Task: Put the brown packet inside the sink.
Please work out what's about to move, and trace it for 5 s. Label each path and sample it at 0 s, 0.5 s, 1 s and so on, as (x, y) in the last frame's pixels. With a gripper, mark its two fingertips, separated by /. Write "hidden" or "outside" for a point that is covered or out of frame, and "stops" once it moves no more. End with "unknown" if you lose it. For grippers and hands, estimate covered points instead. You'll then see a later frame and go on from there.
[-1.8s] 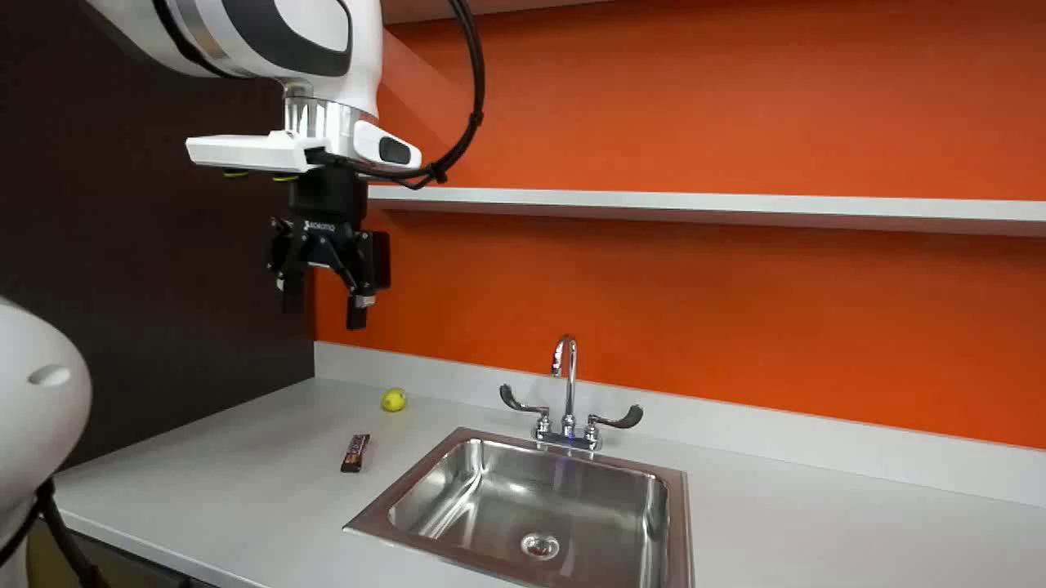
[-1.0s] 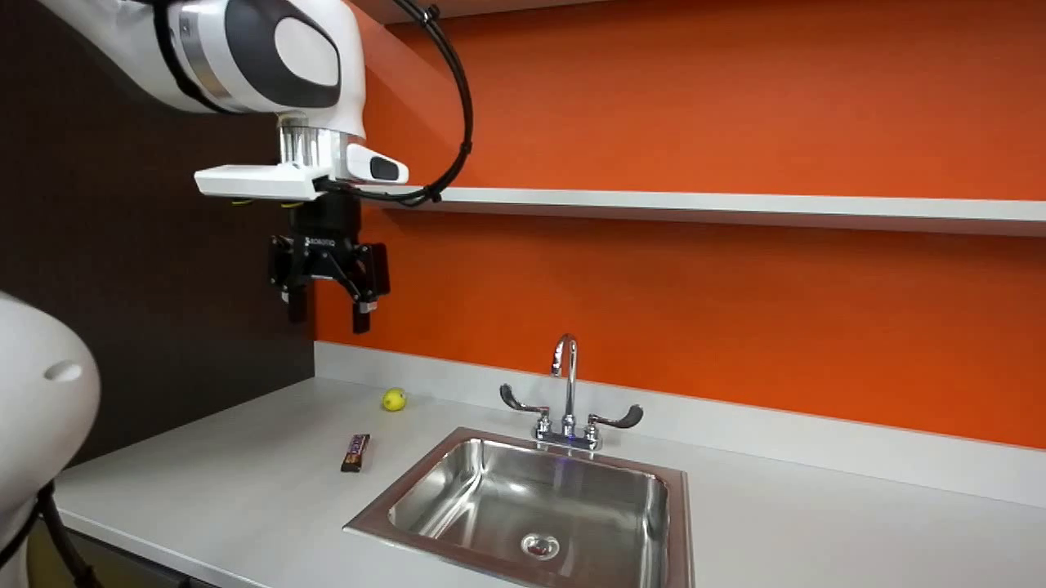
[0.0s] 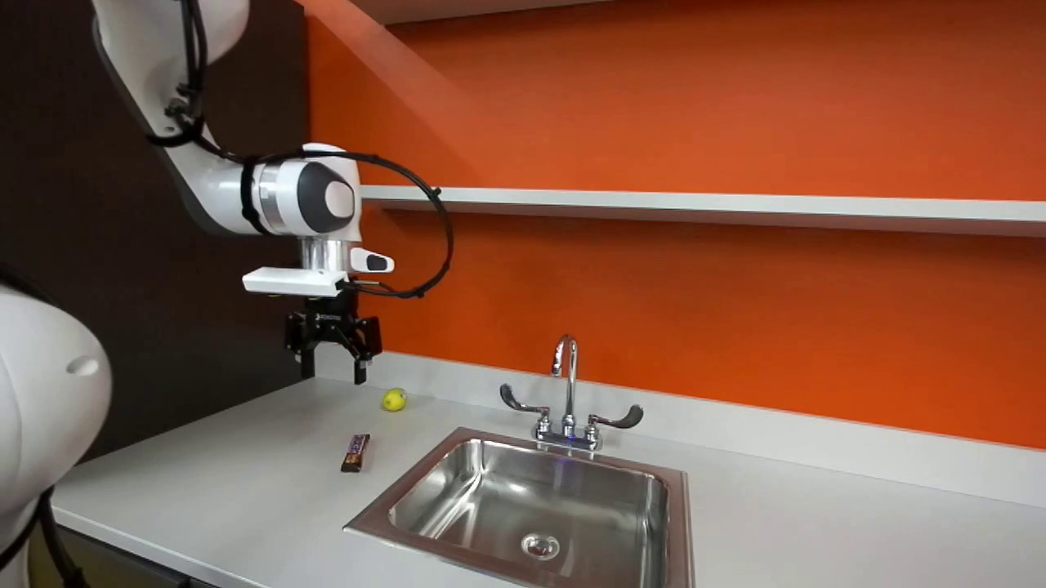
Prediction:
gripper: (362, 382)/(311, 378) (376, 402)/(330, 397) (375, 424)/(330, 419) (364, 437)/(318, 432) (364, 438)/(318, 433) (356, 443)/(307, 440) (358, 440)/(308, 438) (366, 434)/(317, 433) (374, 438)/(327, 438) (387, 445)/(341, 444) (391, 449)/(345, 449)

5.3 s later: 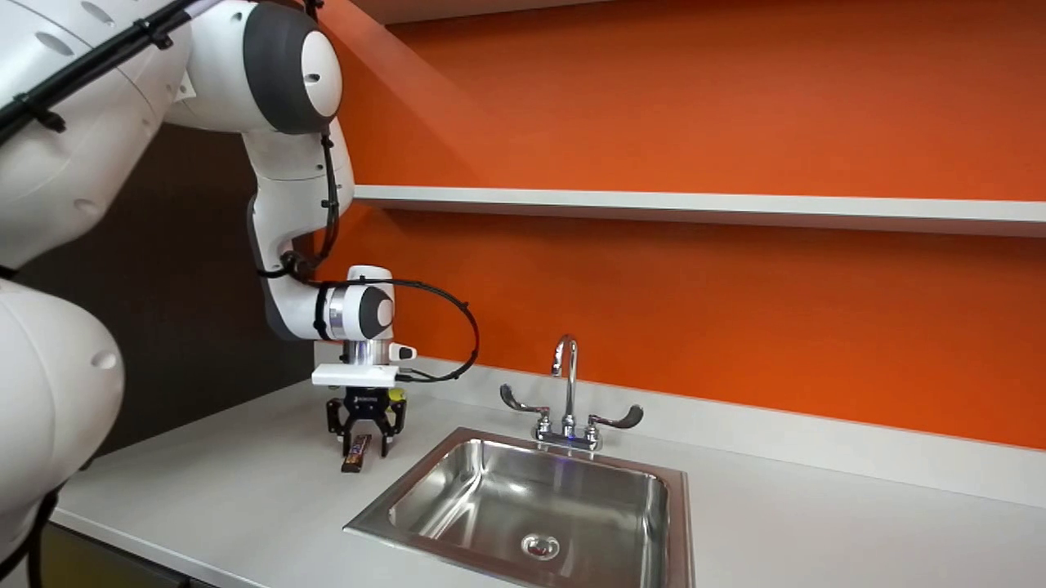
brown candy bar packet: (355, 452) (360, 452) (364, 451) (375, 437) (408, 439) (450, 452) (471, 478) (489, 505) (495, 523) stops
gripper: (386, 454)/(349, 454) (371, 456)/(359, 456) (373, 452)/(363, 452) (380, 440)/(370, 440) (416, 442)/(406, 440) (464, 458)/(454, 454) (481, 485)/(472, 481) (493, 512)/(484, 508) (502, 534)/(494, 529) (518, 531)/(491, 517) (515, 515)/(476, 495)

